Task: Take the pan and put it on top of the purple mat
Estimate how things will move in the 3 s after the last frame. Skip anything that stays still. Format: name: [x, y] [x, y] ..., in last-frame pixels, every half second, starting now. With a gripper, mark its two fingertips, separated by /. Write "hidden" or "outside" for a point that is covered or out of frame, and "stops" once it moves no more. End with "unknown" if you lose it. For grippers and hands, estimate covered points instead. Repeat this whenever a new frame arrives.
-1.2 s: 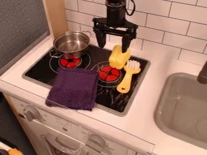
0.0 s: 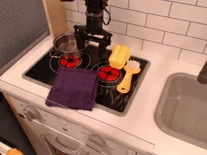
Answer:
silver metal pan: [71, 45] [73, 46] [70, 45] [67, 51] [68, 69] [71, 74] [73, 79]
black robot gripper: [81, 50]/[100, 57] [84, 53]/[97, 57] [83, 51]/[88, 53] [84, 56]/[89, 58] [85, 78]/[90, 80] [85, 76]/[98, 80] [85, 74]/[106, 80]

